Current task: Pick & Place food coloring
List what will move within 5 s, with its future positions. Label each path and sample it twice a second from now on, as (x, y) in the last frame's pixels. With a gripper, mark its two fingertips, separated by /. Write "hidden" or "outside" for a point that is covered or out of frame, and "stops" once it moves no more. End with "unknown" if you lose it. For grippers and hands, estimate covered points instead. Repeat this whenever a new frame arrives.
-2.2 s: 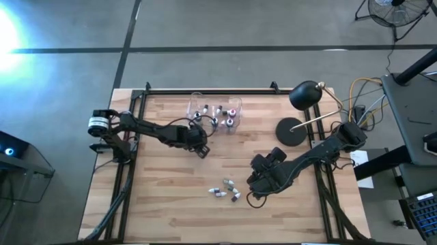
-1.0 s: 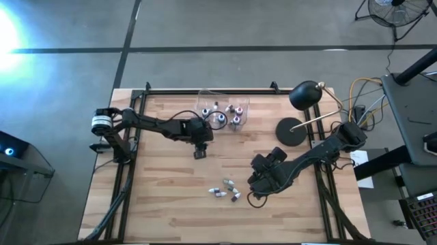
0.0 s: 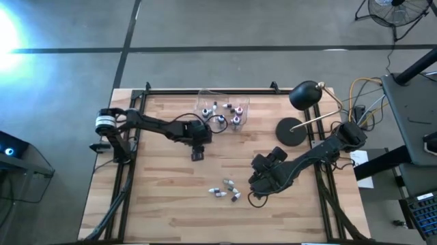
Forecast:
small red food coloring bottle: hidden hidden (199, 139) (199, 138) (199, 138) (205, 129) (214, 113) (223, 110) (228, 112) stops
robot's left gripper: (204, 141)/(204, 147) (199, 131)/(202, 136) (194, 139)/(197, 144) (196, 136)/(199, 141) (199, 138)/(202, 143) (200, 140)/(201, 141) (213, 118)/(214, 120) (211, 101)/(216, 107) (213, 149)/(214, 158) (199, 166)/(202, 175) (192, 162)/(194, 170)
robot's right gripper: (257, 165)/(263, 158) (258, 165)/(264, 158) (258, 165)/(264, 158) (257, 165)/(263, 158) (257, 165)/(263, 158) (257, 164)/(263, 157) (257, 164)/(263, 157) (257, 167)/(263, 160) (244, 182)/(245, 173) (233, 190)/(234, 181) (227, 184)/(230, 175)

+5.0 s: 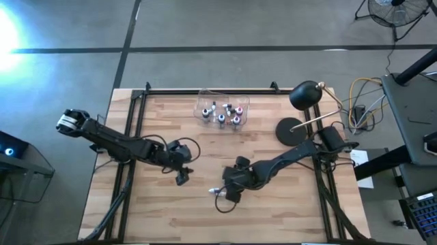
robot's right gripper: (227, 184)/(230, 175) (232, 185)/(234, 177) (232, 185)/(233, 177) (232, 180)/(232, 176) (223, 170)/(223, 170) (218, 166)/(222, 162) (215, 175)/(212, 166) (211, 175)/(207, 167) (213, 172)/(208, 165) (216, 172)/(213, 167) (210, 156)/(210, 154)

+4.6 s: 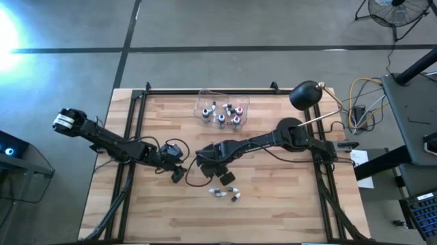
small dark green food coloring bottle: (233, 189) (233, 189) (233, 189) (233, 189) (233, 189) hidden hidden hidden hidden hidden (216, 108)
robot's left gripper: (185, 164)/(188, 170) (185, 163)/(188, 170) (187, 154)/(192, 159) (190, 151)/(195, 155) (190, 153)/(194, 158) (190, 154)/(194, 160) stops
robot's right gripper: (215, 171)/(213, 168) (208, 142)/(209, 139) (216, 97)/(218, 95) (219, 102)/(225, 96) (230, 165)/(229, 155) (234, 192)/(235, 181) (232, 194)/(234, 184) (233, 193)/(234, 186) (227, 173)/(228, 171) (227, 109)/(229, 107) (221, 112)/(227, 106)

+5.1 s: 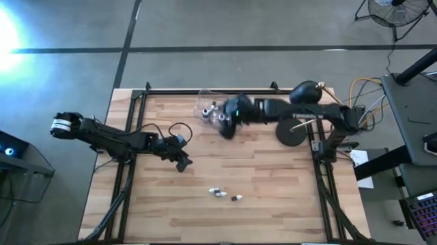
small purple food coloring bottle: (237, 198) hidden hidden hidden hidden hidden hidden hidden hidden hidden (215, 116)
robot's right gripper: (220, 120)/(224, 112) (237, 185)/(235, 175) (240, 207)/(239, 197) (237, 202)/(236, 192) (232, 188)/(231, 178) (232, 194)/(226, 186) (230, 195)/(225, 187) (230, 193)/(227, 187) (221, 148)/(222, 145) (224, 104)/(227, 102) (221, 120)/(226, 112)

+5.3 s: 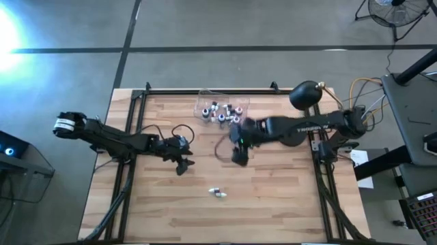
small blue food coloring bottle: (214, 191) (214, 191) (214, 191) (214, 191) (214, 191) (215, 189) hidden hidden (217, 112) stops
robot's left gripper: (194, 155)/(196, 162) (203, 167)/(204, 177) (213, 179)/(213, 189) (215, 187)/(214, 194) (213, 187)/(213, 194) (216, 188)/(216, 192) (216, 161)/(217, 164) (211, 98)/(212, 99) (212, 97)/(215, 100) (212, 108)/(215, 114) (204, 154)/(206, 159)
robot's right gripper: (233, 148)/(236, 139) (254, 173)/(259, 164) (263, 172)/(268, 164) (265, 164)/(270, 155) (263, 158)/(267, 150) (260, 152)/(264, 144) (255, 144)/(259, 135) (250, 131)/(256, 123) (243, 131)/(249, 124) (239, 144)/(243, 136) (233, 169)/(233, 160)

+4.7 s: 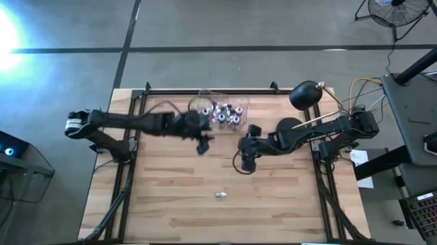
small violet food coloring bottle: (221, 195) (221, 195) (221, 195) hidden hidden hidden hidden hidden hidden hidden (222, 104)
robot's left gripper: (212, 127)/(215, 133) (196, 161)/(199, 167) (181, 164)/(184, 170) stops
robot's right gripper: (237, 151)/(239, 142) (237, 181)/(236, 172) (223, 194)/(222, 184) (221, 195)/(220, 186) (223, 195)/(222, 186) (221, 195)/(220, 189) (216, 182)/(217, 180) (216, 117)/(218, 116) (219, 104)/(226, 102) (207, 102)/(214, 96) (204, 131)/(208, 123)

